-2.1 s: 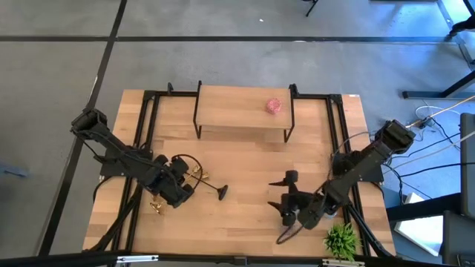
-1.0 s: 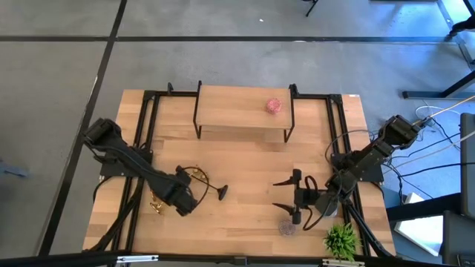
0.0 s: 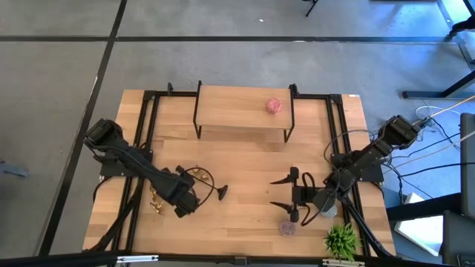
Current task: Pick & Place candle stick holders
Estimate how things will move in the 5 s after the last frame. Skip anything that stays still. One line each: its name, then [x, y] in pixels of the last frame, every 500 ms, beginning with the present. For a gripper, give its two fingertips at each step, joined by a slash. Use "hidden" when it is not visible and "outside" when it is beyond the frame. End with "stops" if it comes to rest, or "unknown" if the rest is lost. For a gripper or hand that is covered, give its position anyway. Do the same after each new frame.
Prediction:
gold candlestick holder: [177, 188] [177, 188] [177, 188] [177, 190] [179, 192] [181, 195] [184, 196] [187, 196] [192, 191] [197, 178] [203, 165]
robot's left gripper: [174, 195]/[174, 195] [166, 201]/[168, 204] [172, 191]/[177, 198] [169, 193]/[174, 199] [174, 194]/[177, 199] [175, 200]/[176, 201] [177, 201]/[178, 201] [177, 202]/[177, 202] [189, 192]/[189, 192] [201, 175]/[202, 175] [209, 160]/[209, 160]

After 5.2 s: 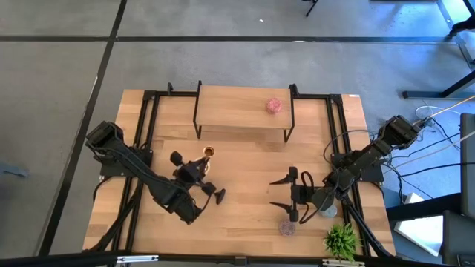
gold candlestick holder: [206, 159] [198, 157] [195, 159] [197, 164] [220, 174] [228, 168] [232, 161] [232, 161] [233, 162] [237, 163] [239, 162]
robot's left gripper: [209, 155]/[210, 155] [204, 152]/[204, 152] [202, 156]/[202, 156] [204, 161]/[204, 161] [225, 173]/[225, 173] [237, 170]/[237, 171] [243, 165]/[243, 166] [243, 167]/[243, 167] [243, 167]/[243, 167] [247, 169]/[247, 169] [247, 168]/[247, 169]
robot's right gripper: [269, 202]/[270, 184] [268, 198]/[270, 180] [266, 197]/[268, 179] [266, 196]/[268, 178] [266, 196]/[268, 178] [266, 198]/[267, 180] [262, 182]/[266, 164] [244, 175]/[245, 155] [239, 169]/[239, 152] [236, 165]/[237, 154] [236, 164]/[237, 155]

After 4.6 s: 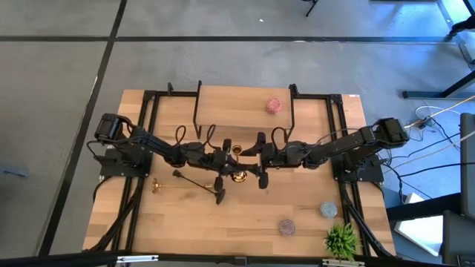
gold candlestick holder: [238, 163] [239, 161] [240, 161] [240, 159] [240, 156] [240, 154] [241, 135] [242, 111] [252, 91] [255, 89] [256, 89]
robot's left gripper: [247, 169]/[247, 169] [248, 168]/[247, 168] [249, 167]/[249, 167] [249, 167]/[249, 167] [248, 163]/[248, 166] [244, 152]/[247, 162] [232, 148]/[239, 159] [235, 150]/[241, 161] stops
robot's right gripper: [236, 165]/[237, 154] [236, 164]/[236, 156] [236, 163]/[236, 157] [236, 161]/[236, 159] [236, 158]/[236, 157] [236, 155]/[237, 154] [238, 136]/[238, 135] [238, 111]/[238, 110] [249, 87]/[249, 87] [252, 90]/[253, 89] [254, 86]/[255, 86]

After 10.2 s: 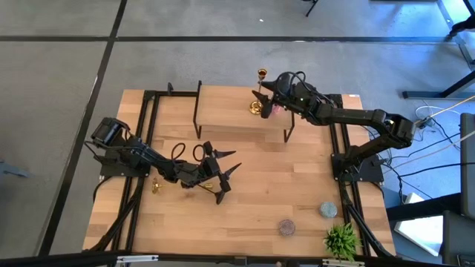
robot's right gripper: [252, 91]/[258, 82] [251, 95]/[257, 86] [253, 95]/[260, 85] [255, 96]/[262, 86] [258, 100]/[265, 90] [279, 133]/[282, 122] [284, 173]/[280, 159] [282, 187]/[275, 173] [277, 205]/[268, 192] [275, 211]/[266, 199] [276, 209]/[268, 197]

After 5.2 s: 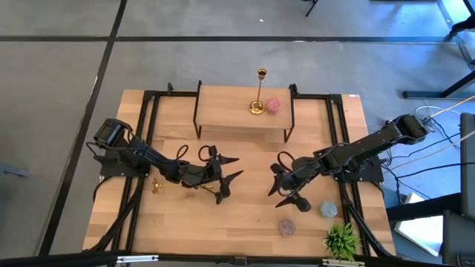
robot's left gripper: [240, 160]/[243, 171] [239, 162]/[243, 173] [239, 164]/[242, 175] [239, 164]/[242, 175] [239, 164]/[242, 175] [241, 174]/[242, 186] [236, 190]/[236, 202] [232, 197]/[231, 209] [232, 196]/[231, 208] [238, 178]/[240, 190] [244, 163]/[246, 174]
robot's right gripper: [275, 207]/[269, 197] [274, 205]/[271, 195] [288, 222]/[283, 212] [296, 228]/[288, 213] [297, 233]/[289, 215] [291, 234]/[286, 215] [284, 237]/[283, 219] [283, 236]/[285, 218] [283, 233]/[286, 216] [283, 231]/[286, 216] [279, 219]/[279, 204]

